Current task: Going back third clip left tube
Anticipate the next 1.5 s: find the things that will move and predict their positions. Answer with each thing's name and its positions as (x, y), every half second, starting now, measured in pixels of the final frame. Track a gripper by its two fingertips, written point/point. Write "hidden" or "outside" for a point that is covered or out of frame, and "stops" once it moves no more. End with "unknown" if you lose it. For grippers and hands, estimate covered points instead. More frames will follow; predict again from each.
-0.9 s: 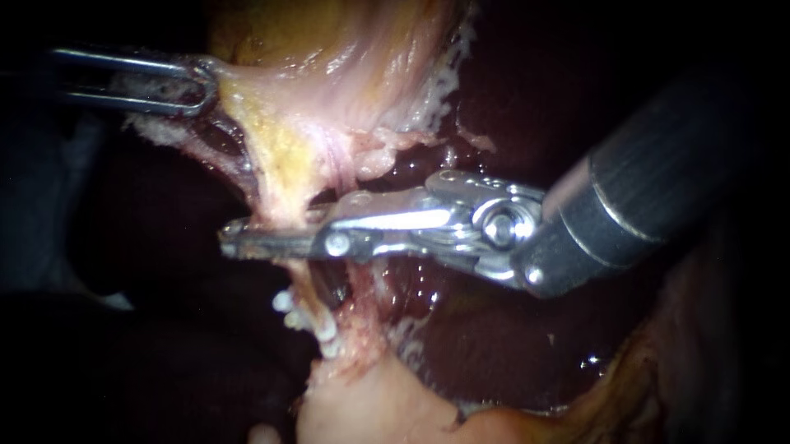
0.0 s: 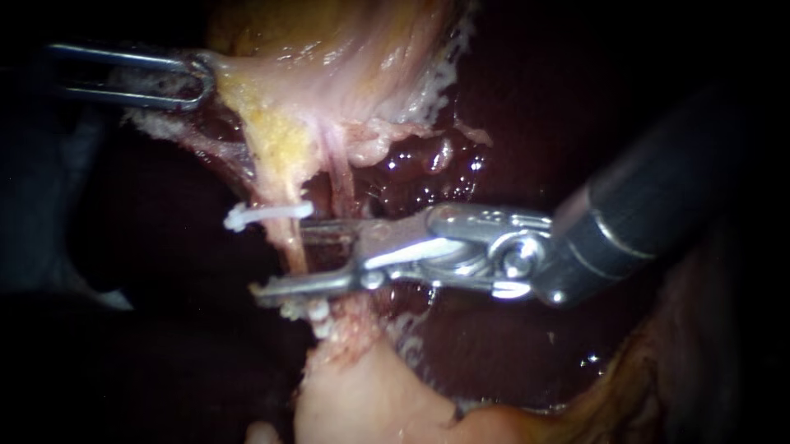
white surgical clip: (267, 215) (265, 215) (265, 215) (288, 214)
gallbladder with attached tubes: (323, 99) (323, 99) (323, 99) (345, 99)
left gripper: (214, 84)/(211, 72) (214, 84)/(211, 72) (214, 85)/(211, 72) (251, 86)/(248, 73)
right gripper: (270, 229)/(253, 294) (364, 231)/(367, 307) (443, 212)/(444, 294) (460, 217)/(463, 298)

